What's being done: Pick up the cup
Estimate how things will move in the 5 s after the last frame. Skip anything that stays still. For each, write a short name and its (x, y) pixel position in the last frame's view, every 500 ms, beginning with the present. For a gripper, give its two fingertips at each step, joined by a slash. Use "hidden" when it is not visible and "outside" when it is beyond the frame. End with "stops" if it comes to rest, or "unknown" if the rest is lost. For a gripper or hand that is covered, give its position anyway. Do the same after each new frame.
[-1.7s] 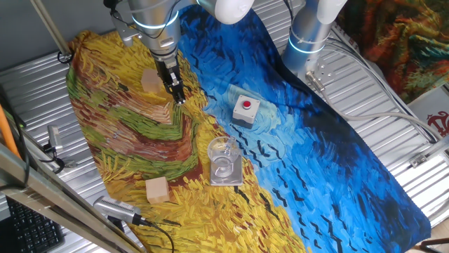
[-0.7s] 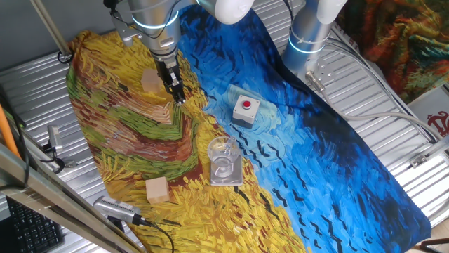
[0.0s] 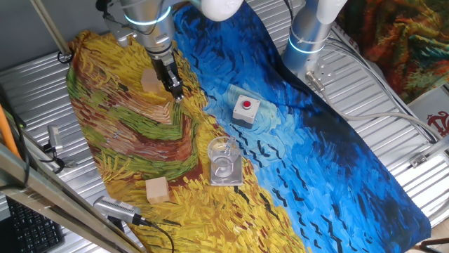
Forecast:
gripper: (178, 100)/(167, 85) (175, 96)/(171, 91) (173, 94)/(173, 94) (174, 95)/(174, 95) (179, 104)/(179, 104) (185, 106)/(185, 106) stops

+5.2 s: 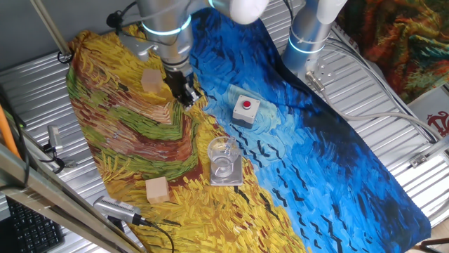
gripper: (186, 108)/(186, 108) (186, 108)/(186, 108) (186, 108)/(186, 108) (187, 106)/(187, 106) (193, 103)/(193, 103) (199, 110)/(199, 110) (207, 127)/(207, 127) (214, 136)/(214, 136) (220, 132)/(220, 132) (221, 134)/(221, 134) (224, 139)/(221, 134)

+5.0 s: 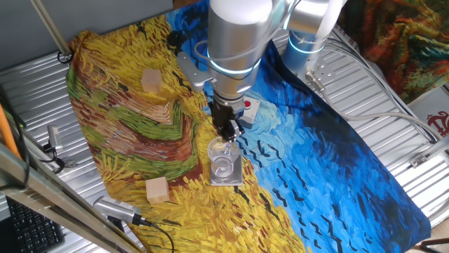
gripper: (224, 139)/(221, 134) (226, 140)/(221, 134) (229, 145)/(217, 129) (234, 149)/(215, 122) (234, 151)/(215, 125) (234, 154)/(215, 128) (234, 156)/(215, 130) (234, 158)/(216, 132) stops

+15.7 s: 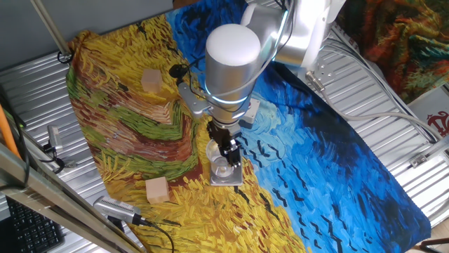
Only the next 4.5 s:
clear plastic cup: (222, 157) (222, 155) (222, 154) (223, 152) (223, 151) (223, 149) (223, 147) stops
gripper: (230, 164)/(214, 140) (230, 163)/(215, 139) (231, 162)/(215, 137) (231, 159)/(215, 135) (232, 157)/(216, 133) (233, 156)/(217, 131) (233, 154)/(217, 129) stops

